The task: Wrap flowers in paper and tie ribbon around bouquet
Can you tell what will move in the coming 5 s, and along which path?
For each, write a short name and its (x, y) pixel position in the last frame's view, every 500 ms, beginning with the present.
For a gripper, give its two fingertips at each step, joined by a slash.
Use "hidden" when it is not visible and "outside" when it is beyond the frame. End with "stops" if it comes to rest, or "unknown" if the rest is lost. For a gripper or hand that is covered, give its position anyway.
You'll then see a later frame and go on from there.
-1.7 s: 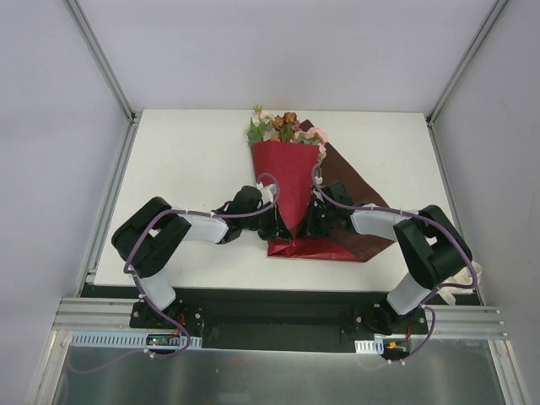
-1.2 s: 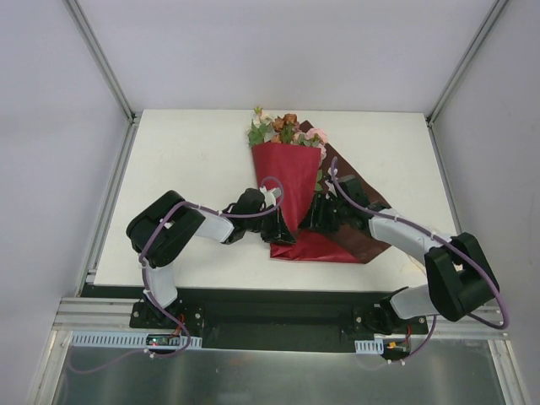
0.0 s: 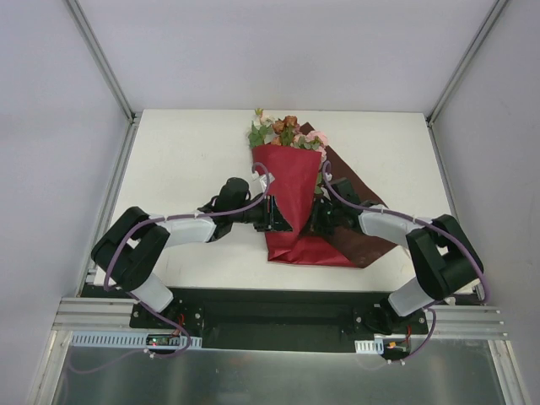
robot's left gripper: (291, 229)/(292, 229) (287, 246)/(287, 246) (289, 248)/(290, 247) (289, 247)/(291, 246) (283, 227)/(285, 226) (285, 224)/(286, 224) (286, 215)/(290, 213) (248, 205)/(261, 196) (259, 196)/(263, 193) (258, 178)/(258, 178) (247, 187)/(260, 180)
robot's right gripper: (301, 233)/(301, 233) (307, 241)/(307, 241) (294, 233)/(301, 232) (286, 248)/(289, 248) (292, 262)/(295, 262) (279, 249)/(283, 249) (285, 262)/(289, 262) (285, 262)/(289, 261) (285, 260)/(289, 260) (280, 254)/(283, 253) (278, 252)/(280, 252)

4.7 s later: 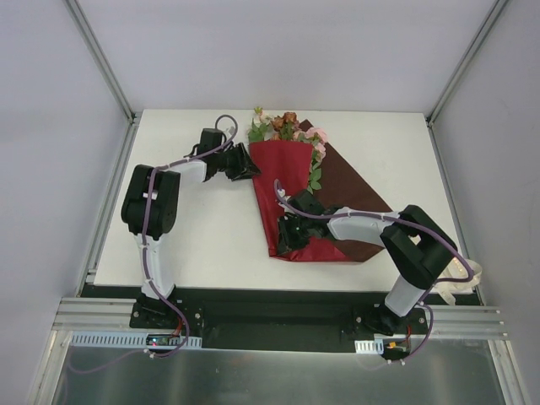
red and brown wrapping paper: (315, 202) (316, 202) (317, 202) (319, 202) (320, 202) (321, 202) (321, 202) (322, 204) (325, 207) stops
robot's left gripper: (255, 175)/(261, 171) (267, 203)/(279, 199) (276, 216)/(280, 214) (277, 216)/(279, 216) (278, 217)/(279, 216) (278, 217)/(280, 216) (277, 217)/(282, 216) (298, 244)/(298, 244) (296, 243)/(296, 243) (289, 222)/(289, 222) (286, 226)/(286, 226)
robot's right gripper: (277, 253)/(280, 252) (278, 253)/(280, 252) (276, 252)/(279, 251) (267, 241)/(271, 240) (282, 262)/(285, 261) (294, 234)/(307, 236) (297, 236)/(297, 236) (300, 238)/(300, 238) (309, 248)/(309, 248) (315, 252)/(315, 252) (314, 248)/(317, 248)

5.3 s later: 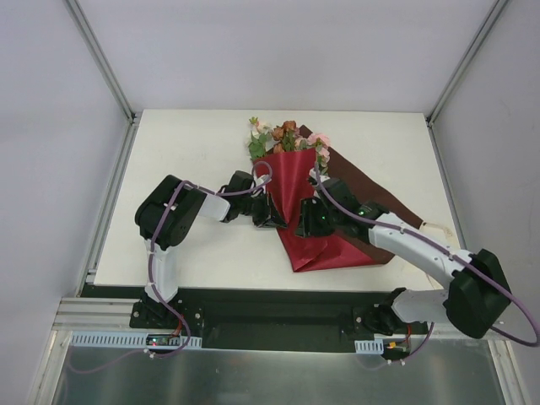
red and brown wrapping paper: (327, 208) (324, 208) (321, 208) (319, 208) (319, 208) (321, 208) (325, 208) (329, 208) (327, 208) (317, 200) (308, 196)
bunch of artificial flowers: (291, 156) (291, 156) (292, 155) (292, 155) (292, 155) (293, 156) (293, 156) (293, 157) (293, 157) (280, 153) (272, 150)
robot's left gripper: (285, 226)/(285, 226) (284, 225)/(284, 225) (269, 208)/(269, 208) (261, 187)/(261, 187) (251, 170)/(251, 170) (233, 165)/(235, 164) (279, 220)/(284, 219) (313, 225)/(315, 225) (319, 225)/(319, 225) (298, 215)/(298, 215) (302, 219)/(306, 218)
robot's right gripper: (296, 233)/(305, 232) (290, 254)/(290, 254) (281, 251)/(281, 251) (277, 251)/(277, 251) (276, 251)/(276, 251) (276, 251)/(276, 251) (296, 251)/(301, 251) (326, 251)/(326, 251) (337, 248)/(343, 250) (334, 257)/(350, 262) (328, 253)/(339, 257)

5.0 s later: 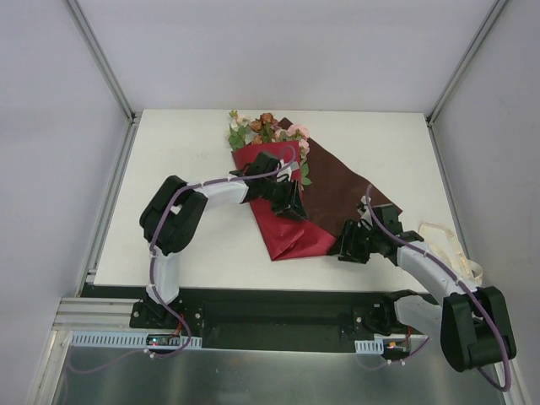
red and brown wrapping paper: (307, 196) (307, 196) (307, 196) (306, 195) (305, 194) (305, 193) (304, 193) (303, 192) (300, 190) (288, 188) (281, 187)
robot's left gripper: (302, 218)/(307, 217) (298, 223)/(302, 222) (295, 227)/(297, 226) (300, 237)/(301, 237) (299, 237)/(300, 236) (298, 237)/(298, 237) stops
robot's right gripper: (328, 253)/(338, 257) (313, 250)/(320, 252) (311, 242)/(315, 244) (311, 241)/(313, 242) (305, 239)/(313, 242) (325, 242)/(329, 243) (346, 243)/(355, 250) (349, 241)/(349, 241) (336, 227)/(336, 227) (298, 227)/(298, 227) (295, 225)/(295, 225)

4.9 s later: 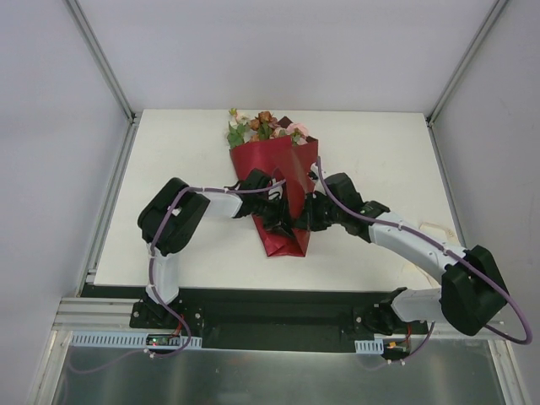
robot's left gripper: (295, 236)/(296, 235) (283, 227)/(284, 226) (274, 232)/(275, 232) (256, 235)/(258, 234) (261, 238)/(262, 238) (257, 238)/(260, 236) (253, 181)/(255, 180) (251, 197)/(251, 197) (251, 196)/(251, 196) (260, 192)/(263, 190) (261, 211)/(261, 211)
robot's right gripper: (295, 225)/(295, 225) (290, 225)/(290, 225) (277, 217)/(277, 217) (267, 219)/(267, 219) (257, 218)/(257, 218) (258, 219)/(258, 219) (258, 220)/(258, 220) (253, 219)/(259, 220) (256, 223)/(259, 223) (258, 227)/(259, 227) (262, 224)/(264, 225)

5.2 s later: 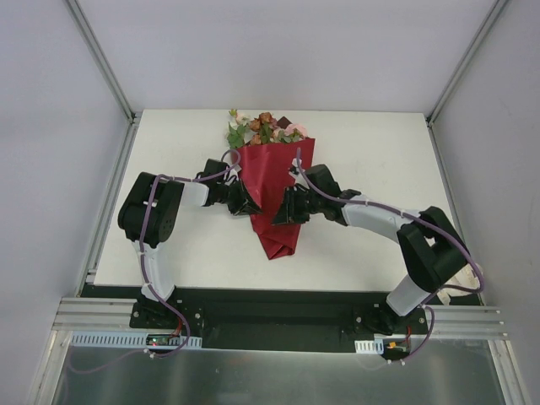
robot's left gripper: (260, 212)/(260, 212) (262, 210)/(263, 210) (269, 230)/(269, 230) (272, 232)/(272, 232) (272, 232)/(272, 232) (272, 232)/(272, 232) (273, 232)/(273, 232) stops
robot's right gripper: (272, 223)/(275, 223) (284, 241)/(285, 241) (286, 239)/(287, 239) (301, 241)/(301, 242) (295, 235)/(296, 235) (300, 246)/(300, 246) (299, 215)/(300, 215) (305, 199)/(306, 200) (309, 183)/(310, 184) (312, 166)/(312, 166) (315, 151)/(315, 151)

